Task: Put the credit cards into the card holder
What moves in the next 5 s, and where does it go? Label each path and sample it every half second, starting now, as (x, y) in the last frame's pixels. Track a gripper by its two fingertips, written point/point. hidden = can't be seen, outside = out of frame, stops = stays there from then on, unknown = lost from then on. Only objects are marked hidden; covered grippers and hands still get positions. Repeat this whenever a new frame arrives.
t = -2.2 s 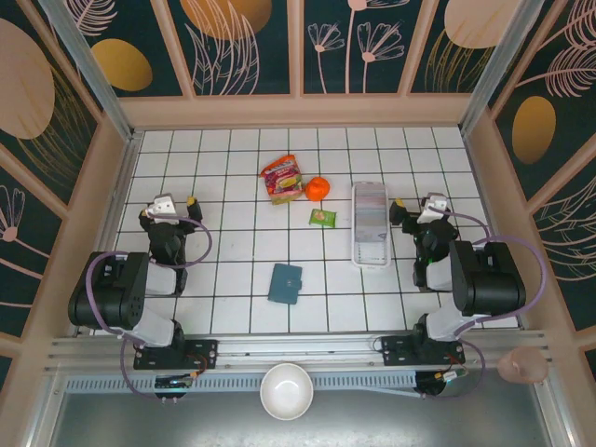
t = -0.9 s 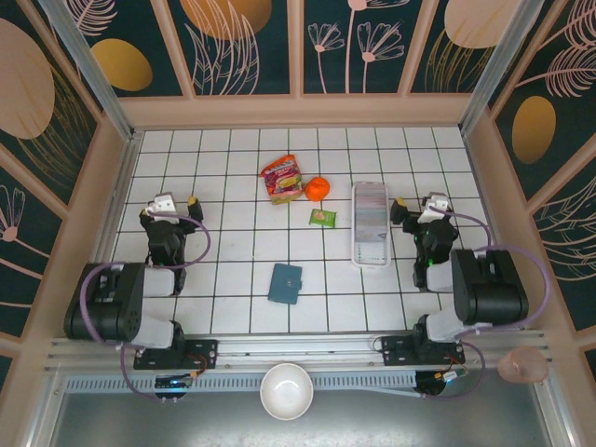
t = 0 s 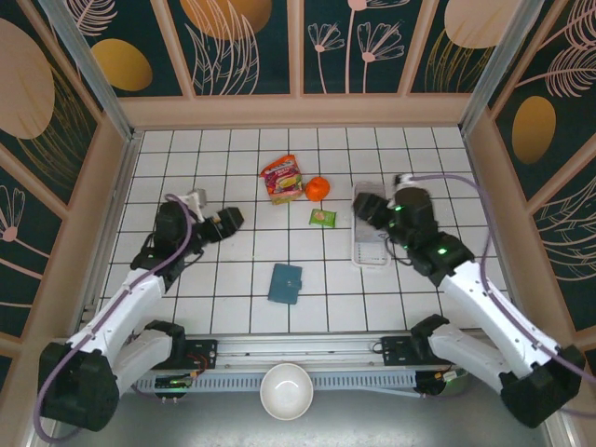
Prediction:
teal card holder: (285, 283) (285, 283) (285, 283) (285, 283) (294, 283) (292, 271) (291, 269) (292, 271) (293, 274) stops
robot's left gripper: (219, 221)/(239, 212) (252, 265)/(266, 261) (264, 282)/(276, 279) (271, 290)/(282, 288) (287, 289)/(288, 289) (285, 279)/(285, 279) (285, 277)/(285, 277) (284, 278)/(284, 278) (286, 281)/(288, 281) (267, 274)/(288, 271) (275, 274)/(297, 271)
robot's right gripper: (360, 198)/(379, 205) (301, 258)/(301, 258) (299, 266)/(299, 266) (300, 267)/(300, 267) (305, 268)/(305, 268) (295, 261)/(306, 263) (290, 267)/(301, 268) (298, 268)/(298, 268) (315, 272)/(316, 272) (310, 269)/(310, 269) (307, 268)/(307, 268)

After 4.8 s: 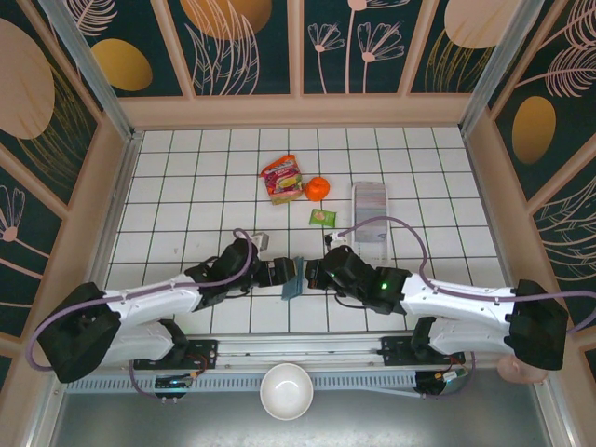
robot's left gripper: (271, 271)/(293, 268) (278, 274)/(299, 271) (276, 272)/(293, 270) (270, 267)/(284, 265) (261, 278)/(266, 277) (268, 282)/(268, 282) (270, 283)/(270, 283) (270, 280)/(270, 280) (269, 282)/(269, 282) stops
robot's right gripper: (307, 268)/(308, 268) (307, 268)/(307, 268) (309, 269)/(309, 269) (316, 270)/(316, 270) (331, 271)/(331, 271) (336, 275)/(348, 277) (313, 259)/(321, 259) (294, 272)/(305, 272) (300, 280)/(311, 280) (290, 280)/(301, 281) (281, 280)/(292, 282)

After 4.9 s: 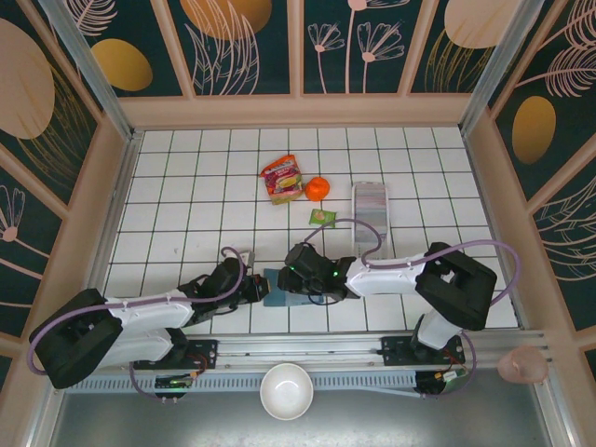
robot's right gripper: (282, 281)/(293, 282) (275, 278)/(286, 280) (274, 270)/(286, 272) (294, 282)/(310, 285) (300, 290)/(316, 293) (296, 291)/(313, 293) (297, 295)/(314, 296) (295, 294)/(311, 295) stops

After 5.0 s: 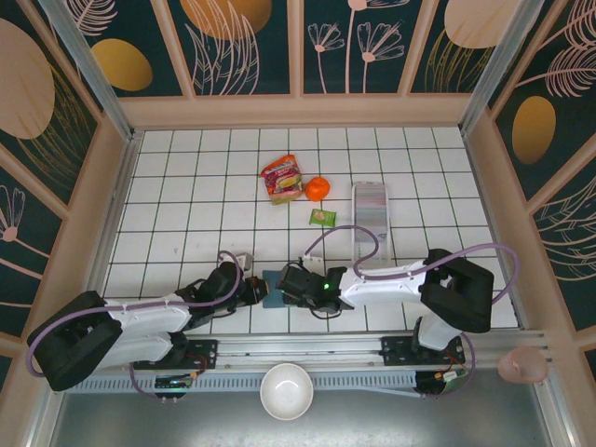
robot's left gripper: (266, 287)/(266, 287) (266, 287)/(266, 287) (266, 287)/(266, 287) (264, 288)/(266, 288) (251, 284)/(254, 283) (252, 259)/(255, 257) (278, 265)/(278, 265) (278, 276)/(278, 276) (278, 276)/(278, 276) (276, 278)/(276, 278) (249, 263)/(262, 257)
robot's right gripper: (291, 292)/(309, 294) (281, 289)/(297, 291) (276, 285)/(291, 288) (278, 286)/(293, 289) (273, 287)/(287, 290) (274, 288)/(286, 290) (274, 288)/(286, 290) (272, 289)/(285, 291) (285, 278)/(301, 281) (277, 287)/(291, 289) (258, 291)/(271, 291)

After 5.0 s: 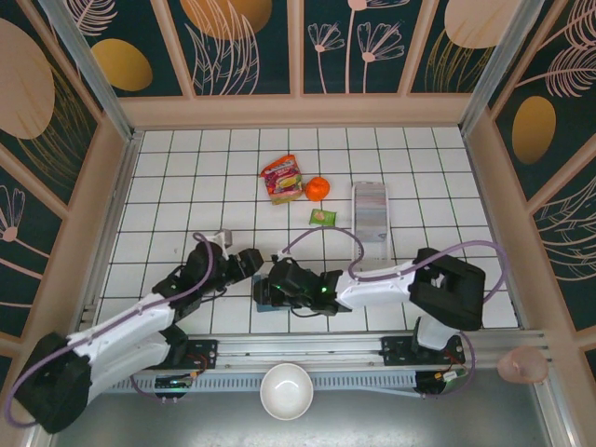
robot's left gripper: (248, 262)/(262, 256) (255, 275)/(256, 274) (259, 282)/(259, 282) (263, 278)/(263, 278) (267, 277)/(267, 277) stops
robot's right gripper: (258, 291)/(271, 291) (256, 298)/(268, 297) (260, 275)/(275, 270) (326, 233)/(349, 204) (372, 238)/(379, 213) (370, 235)/(372, 212) (368, 237)/(368, 216) (367, 235)/(367, 221) (369, 232)/(368, 224) (369, 231)/(369, 226) (369, 230)/(369, 230)

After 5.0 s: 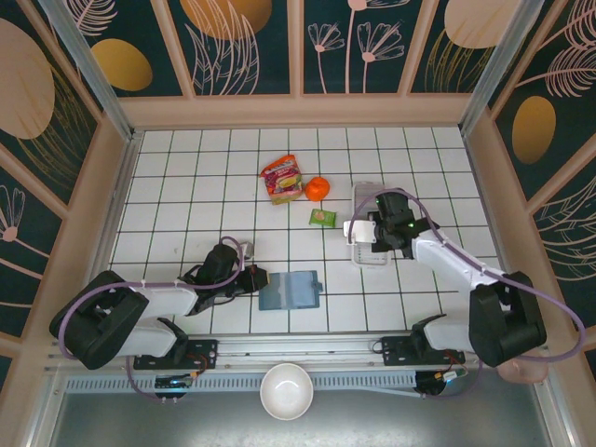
white credit card: hidden hidden (307, 268) (299, 285) (293, 289) (290, 290) (288, 291) stops
robot's left gripper: (268, 277)/(268, 277) (269, 277)/(269, 277) (269, 277)/(269, 277) (268, 277)/(268, 277) (268, 278)/(268, 278) (267, 278)/(267, 278) (263, 278)/(268, 277) (257, 281)/(262, 280) (257, 287)/(260, 287) stops
robot's right gripper: (369, 230)/(369, 230) (360, 219)/(360, 218) (310, 264)/(311, 264) (303, 282)/(303, 282) (295, 283)/(295, 283) (296, 284)/(296, 284) (294, 286)/(294, 286) stops

